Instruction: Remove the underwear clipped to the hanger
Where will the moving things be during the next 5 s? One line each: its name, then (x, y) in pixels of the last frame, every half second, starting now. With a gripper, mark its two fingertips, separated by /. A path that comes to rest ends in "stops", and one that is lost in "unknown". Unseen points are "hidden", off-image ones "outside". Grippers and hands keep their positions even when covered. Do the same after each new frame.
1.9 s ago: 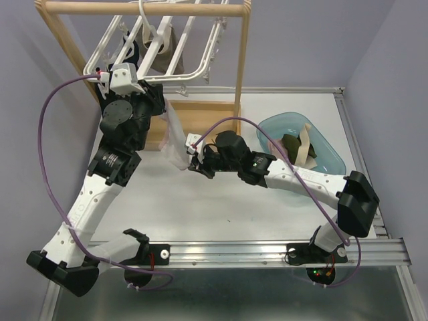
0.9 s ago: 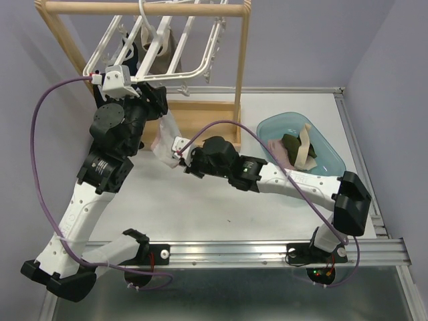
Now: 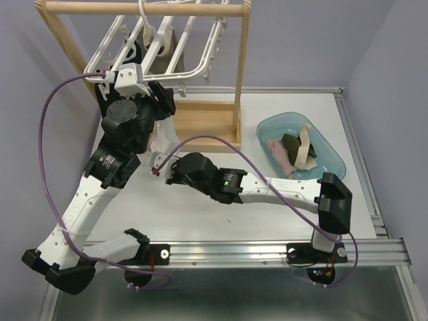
white underwear with pink trim: (164, 139) (169, 138) (174, 171) (175, 196) (175, 195) (175, 195) (180, 192) (216, 183) (251, 153) (276, 130) (290, 127)
black underwear: (118, 116) (120, 117) (121, 118) (124, 120) (126, 124) (128, 125) (130, 126) stops
navy underwear with white trim: (126, 68) (127, 69) (127, 69) (126, 73) (122, 76) (121, 78) (120, 80) stops
grey-beige underwear: (161, 51) (162, 52) (160, 53) (158, 55) (153, 55) (150, 58) (145, 60) stops
robot's left gripper: (153, 91)/(171, 89) (154, 87)/(164, 85) (156, 85)/(164, 84) (138, 95)/(164, 95) (135, 131)/(162, 136) (141, 151)/(167, 160) (127, 157)/(154, 163) stops
robot's right gripper: (173, 161)/(173, 161) (172, 163)/(172, 163) (172, 164)/(172, 163) (180, 173)/(187, 153) (209, 204)/(204, 177) (206, 223)/(197, 202) (192, 215)/(188, 200) (207, 188)/(207, 187) (262, 125)/(263, 124) (299, 100)/(299, 100) (308, 102)/(309, 102)

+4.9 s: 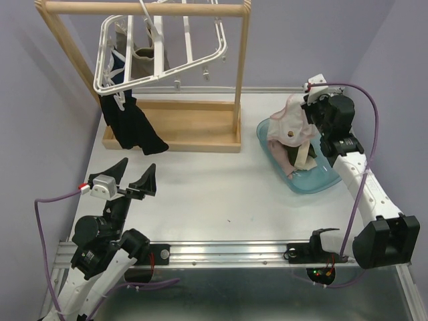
white underwear with pink trim: (291, 125) (289, 131) (287, 134) stops
robot's left gripper: (127, 157)/(153, 163) (127, 158)/(153, 163) (126, 158)/(152, 162) (127, 143)/(153, 141) (115, 99)/(143, 94) (114, 110)/(139, 105) (114, 116)/(137, 112) (72, 142)/(99, 129) (74, 159)/(98, 143) (71, 164)/(94, 148) (70, 165)/(93, 149)
robot's right gripper: (308, 101)/(309, 100) (303, 107)/(304, 106) (286, 124)/(306, 111) (264, 139)/(274, 122) (260, 144)/(268, 127) (258, 146)/(265, 129) (246, 153)/(252, 135) (193, 165)/(196, 140) (167, 138)/(175, 111) (141, 145)/(152, 117) (124, 125)/(139, 98)

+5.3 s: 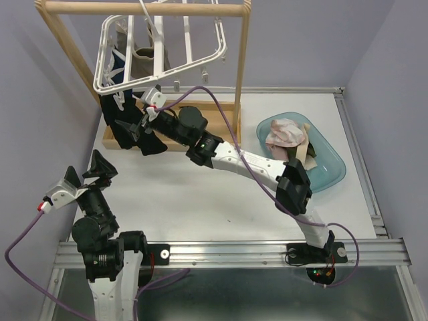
black underwear: (131, 127) (131, 127) (129, 127) (123, 126) (118, 129) (121, 129) (123, 128) stops
grey-beige underwear: (143, 60) (143, 60) (143, 60) (144, 60) (146, 61) (148, 61) (149, 60) stops
robot's left gripper: (70, 165)/(94, 149) (71, 165)/(94, 149) (71, 165)/(94, 149) (71, 165)/(94, 149) (71, 165)/(94, 149) (71, 164)/(95, 149) (86, 154)/(111, 143) (99, 141)/(124, 132) (72, 127)/(99, 115) (75, 117)/(103, 114) (87, 103)/(112, 107)
robot's right gripper: (116, 117)/(133, 92) (111, 107)/(130, 86) (111, 99)/(126, 85) (115, 92)/(118, 88) (109, 100)/(122, 86) (113, 116)/(131, 92) (146, 152)/(151, 125) (219, 198)/(211, 173) (229, 217)/(218, 194) stops

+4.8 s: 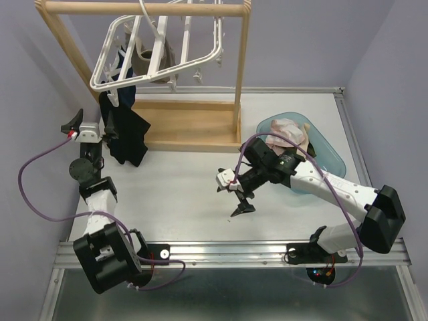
black underwear: (124, 131) (124, 131) (124, 131) (124, 131) (124, 131) (125, 134) (131, 147) (132, 151) stops
navy underwear with white trim: (122, 80) (122, 80) (122, 80) (122, 80) (122, 80) (122, 80) (123, 84) (119, 86) stops
robot's left gripper: (82, 109)/(109, 111) (93, 99)/(117, 105) (94, 92)/(116, 99) (91, 86)/(112, 92) (91, 80)/(112, 86) (92, 78)/(107, 82) (98, 77)/(101, 78) (81, 78)/(108, 83) (73, 97)/(100, 95) (92, 136)/(115, 129) (94, 155)/(118, 146)
robot's right gripper: (230, 216)/(217, 193) (231, 218)/(218, 195) (231, 219)/(218, 196) (231, 219)/(218, 196) (231, 219)/(218, 197) (231, 219)/(218, 197) (231, 219)/(218, 197) (231, 219)/(218, 197) (231, 218)/(218, 196) (218, 208)/(207, 186) (166, 179)/(161, 156)

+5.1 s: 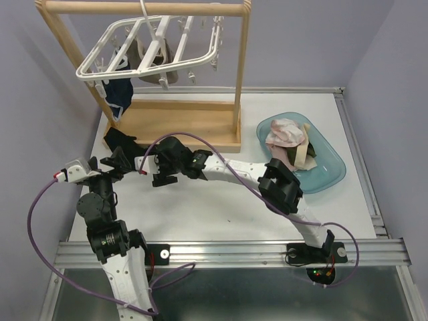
black underwear: (132, 151) (132, 150) (157, 156) (182, 163) (207, 169) (258, 147) (298, 131) (297, 136) (295, 147) (293, 155) (293, 156)
navy underwear with white trim: (118, 86) (114, 85) (113, 84) (111, 84) (110, 84) (109, 84) (111, 84) (122, 87) (114, 85) (119, 86) (115, 86)
robot's left gripper: (94, 156)/(118, 147) (93, 160)/(115, 149) (93, 160)/(116, 149) (93, 160)/(116, 149) (94, 160)/(117, 150) (96, 159)/(119, 150) (99, 158)/(122, 150) (100, 158)/(124, 150) (102, 157)/(125, 150) (110, 150)/(134, 147) (112, 132)/(132, 126)
robot's right gripper: (162, 176)/(159, 153) (153, 170)/(153, 149) (156, 159)/(156, 159) (160, 165)/(160, 165) (221, 142)/(221, 142) (295, 104)/(295, 104) (331, 93)/(331, 93) (317, 111)/(318, 111) (303, 135)/(306, 133) (291, 163)/(307, 149) (274, 154)/(283, 134)

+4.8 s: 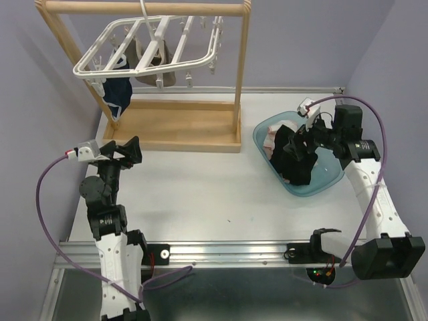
navy underwear with white trim: (117, 86) (113, 85) (118, 86) (114, 86) (127, 96) (144, 108) (160, 117) (163, 118) (153, 116) (138, 113) (133, 111)
grey-beige underwear: (151, 64) (149, 64) (152, 64) (148, 64) (151, 66) (132, 76) (116, 99) (112, 110) (111, 100) (108, 94) (110, 88)
robot's left gripper: (114, 141)/(135, 136) (101, 124)/(121, 116) (99, 104)/(119, 100) (111, 90)/(111, 90) (124, 107)/(124, 107) (159, 112)/(159, 112) (185, 122)/(185, 122) (190, 118)/(190, 118) (175, 115)/(193, 123) (161, 116)/(182, 124) (150, 122)/(173, 125)
robot's right gripper: (283, 147)/(299, 130) (270, 163)/(275, 144) (269, 166)/(272, 146) (267, 166)/(270, 147) stops

